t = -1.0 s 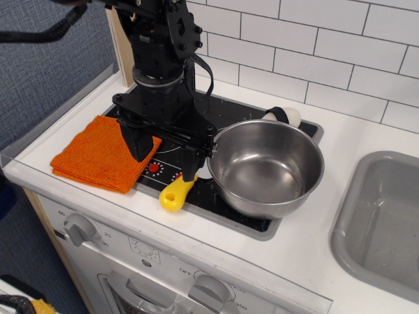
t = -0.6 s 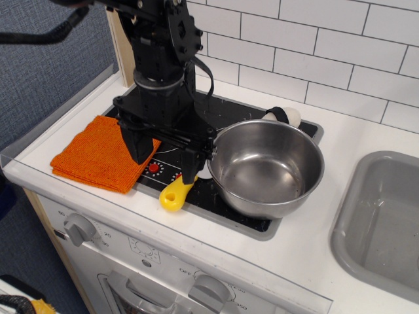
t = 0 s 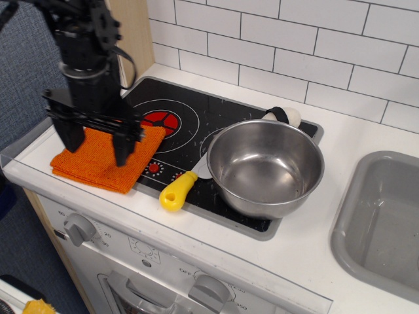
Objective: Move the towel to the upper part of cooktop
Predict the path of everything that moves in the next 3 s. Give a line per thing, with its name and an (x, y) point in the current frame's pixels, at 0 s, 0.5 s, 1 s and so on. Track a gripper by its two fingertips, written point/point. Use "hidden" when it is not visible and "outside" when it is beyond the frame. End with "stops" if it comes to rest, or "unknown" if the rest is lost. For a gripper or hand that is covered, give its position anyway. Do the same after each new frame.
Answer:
orange folded towel: (108, 153) (108, 153) (114, 144) (150, 111) (192, 99) (191, 105) (191, 111)
black robot gripper: (73, 152)/(121, 166) (83, 152)/(123, 167) (94, 147)/(130, 159) (135, 110)/(167, 121) (180, 96)/(209, 109) (179, 86)/(211, 99) (177, 76)/(213, 88)

